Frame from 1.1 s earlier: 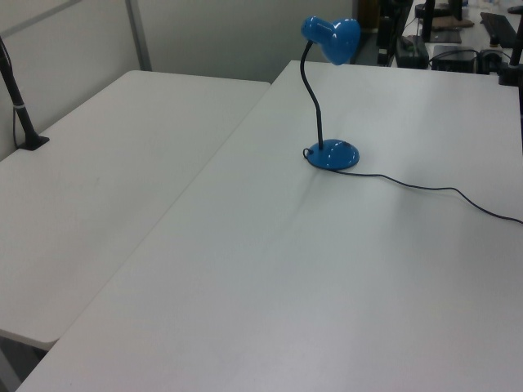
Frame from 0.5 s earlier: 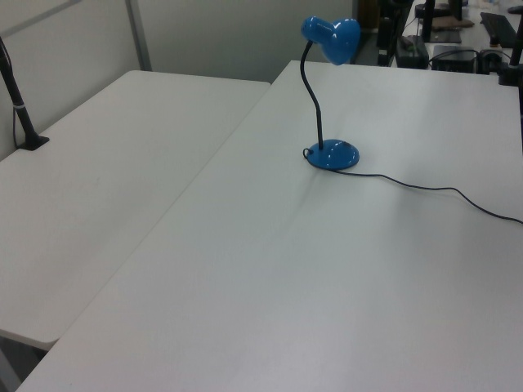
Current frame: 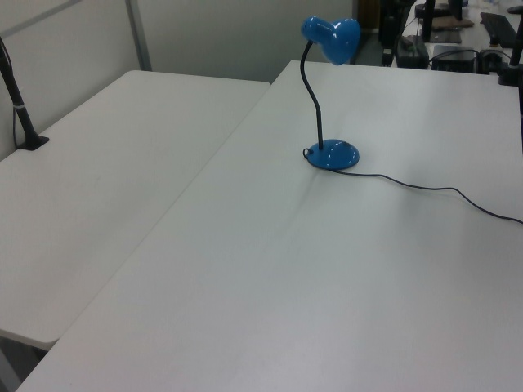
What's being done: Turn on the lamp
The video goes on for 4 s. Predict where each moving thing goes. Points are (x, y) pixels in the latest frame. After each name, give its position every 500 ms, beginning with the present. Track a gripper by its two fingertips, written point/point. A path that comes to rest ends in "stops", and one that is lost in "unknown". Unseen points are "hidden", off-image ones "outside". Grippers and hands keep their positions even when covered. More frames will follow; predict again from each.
gripper: (392, 51)/(387, 64) (402, 56)/(412, 69) (385, 94)/(388, 100) (365, 113)/(365, 113) (355, 128)/(355, 128) (346, 139)/(346, 139) (344, 143)/(344, 143) (345, 143)/(345, 144) (398, 118)/(398, 119)

